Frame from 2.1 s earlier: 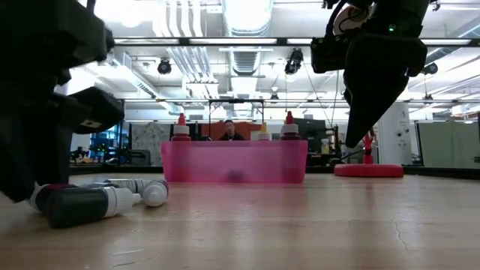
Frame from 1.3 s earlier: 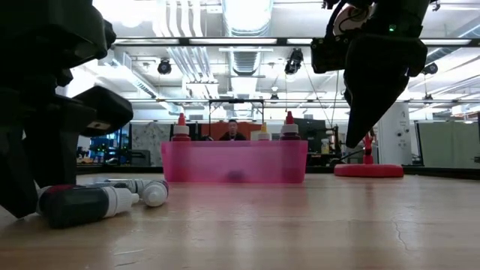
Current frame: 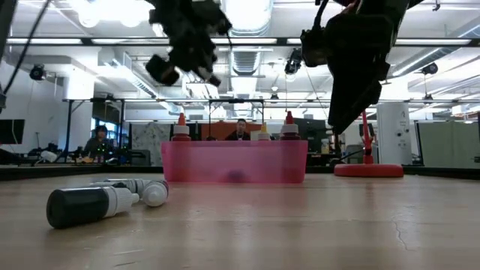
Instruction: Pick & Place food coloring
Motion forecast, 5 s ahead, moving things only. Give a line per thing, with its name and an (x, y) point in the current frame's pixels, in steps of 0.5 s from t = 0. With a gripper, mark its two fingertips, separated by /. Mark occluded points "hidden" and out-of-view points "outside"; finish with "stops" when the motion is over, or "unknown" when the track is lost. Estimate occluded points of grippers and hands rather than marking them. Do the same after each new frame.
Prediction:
small gray-label food coloring bottle: (127, 187) (127, 187) (127, 187) (127, 187) (127, 187) (127, 187) hidden hidden hidden (281, 176) (281, 176)
robot's left gripper: (205, 75)/(208, 72) (212, 124)/(217, 121) (216, 115)/(222, 111) (143, 77)/(139, 70) (125, 154)/(130, 148) (123, 191)/(134, 185) (158, 176)/(159, 176) (244, 70)/(250, 68) (219, 66)/(230, 58) (196, 63)/(207, 46) (203, 29)/outside
robot's right gripper: (333, 126)/(336, 133) (331, 126)/(337, 134) (332, 125)/(337, 134) (329, 123)/(329, 130) (320, 118)/(320, 126) (325, 124)/(324, 131) (323, 125)/(323, 131) (319, 121)/(321, 128) (327, 30)/(325, 45) outside/(362, 19) outside/(387, 19)

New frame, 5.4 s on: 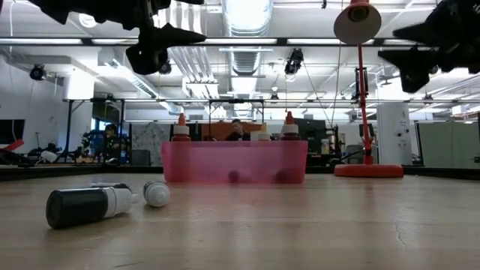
small dark food coloring bottle: (91, 205) (91, 205) (91, 205) (91, 205) (95, 205) (100, 204) (105, 203) (193, 83) hidden hidden hidden
small green-label food coloring bottle: (100, 194) (100, 194) (100, 194) (100, 194) (100, 194) (100, 194) (100, 194) (110, 194) (97, 194) stops
small blue-label food coloring bottle: (157, 194) (157, 194) (157, 194) (157, 194) (157, 194) (158, 194) (159, 194) (171, 189) stops
robot's left gripper: (202, 32)/(203, 2) (183, 44)/(185, 9) (193, 40)/(198, 7) (57, 52)/(8, 5) (46, 159)/(63, 139) (61, 189)/(88, 189) (81, 218)/(101, 222) (213, 85)/(218, 83) (237, 56)/(249, 49) (151, 98)/(159, 84) (105, 153)/(127, 139)
robot's right gripper: (393, 31)/(379, 50) (386, 63)/(375, 80) stops

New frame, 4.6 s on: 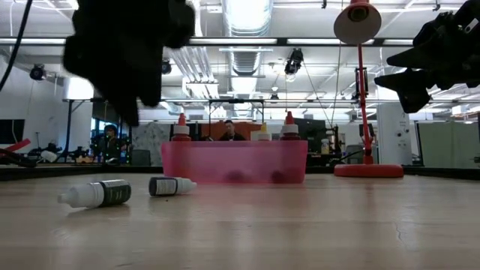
small green-label food coloring bottle: (96, 194) (96, 194) (93, 194) (162, 122) (214, 136) (217, 177) stops
small blue-label food coloring bottle: (171, 186) (171, 186) (171, 186) (171, 186) (171, 186) (171, 186) (171, 186) (215, 200) (281, 206) (284, 194) (250, 181)
robot's left gripper: (134, 119)/(150, 106) (98, 166)/(120, 155) (97, 189)/(113, 186) (140, 154)/(146, 152) (247, 52)/(258, 45) (196, 112)/(211, 99) (168, 174)/(182, 176) (189, 174)/(191, 174) (246, 71)/(247, 70) (264, 74)/(267, 69) (270, 167)/(276, 168)

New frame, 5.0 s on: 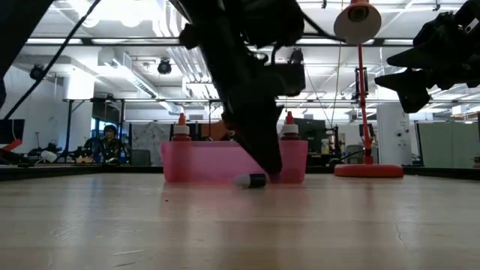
small gray-label food coloring bottle: (275, 176) (275, 176) (275, 176) (272, 176) (272, 176) (270, 175) (253, 175) stops
small green-label food coloring bottle: (216, 177) (216, 177) (216, 177) hidden hidden hidden (201, 175) stops
small blue-label food coloring bottle: (250, 181) (239, 178) (237, 177) (227, 177) (227, 178) hidden (237, 178) stops
translucent pink plastic bin: (234, 161) (234, 161) (235, 161) (237, 161) (237, 161) (238, 161) (224, 161) stops
robot's left gripper: (270, 167)/(276, 168) (250, 127)/(258, 129) (230, 169)/(235, 173) (232, 171)/(236, 176) (221, 179)/(223, 185) (228, 177)/(236, 180) (227, 179)/(241, 175) (229, 175)/(244, 172) (243, 151)/(253, 149) (236, 147)/(231, 150) (247, 150)/(232, 158)

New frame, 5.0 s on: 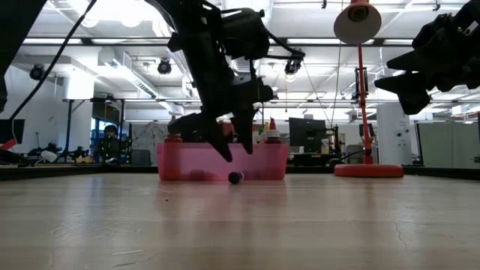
small blue-label food coloring bottle: (236, 178) (246, 178) (255, 178) (258, 178) (258, 178) (257, 162) (233, 112) hidden hidden hidden hidden
robot's left gripper: (247, 150)/(232, 158) (248, 167)/(232, 177) (249, 170)/(232, 180) (255, 157)/(255, 159) (253, 178)/(257, 182) (258, 176)/(260, 177) (238, 107)/(239, 109) (228, 80)/(231, 83) (249, 31)/(249, 23) (192, 2)/outside (146, 40)/(142, 30)

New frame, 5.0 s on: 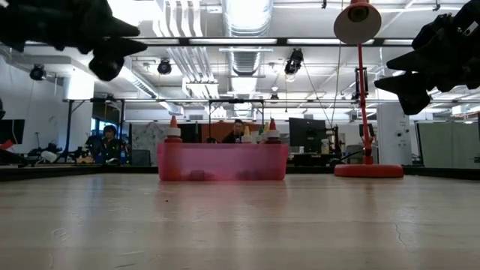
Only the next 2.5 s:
robot's left gripper: (146, 40)/(142, 30) (125, 66)/(120, 56) (124, 95)/(120, 86) stops

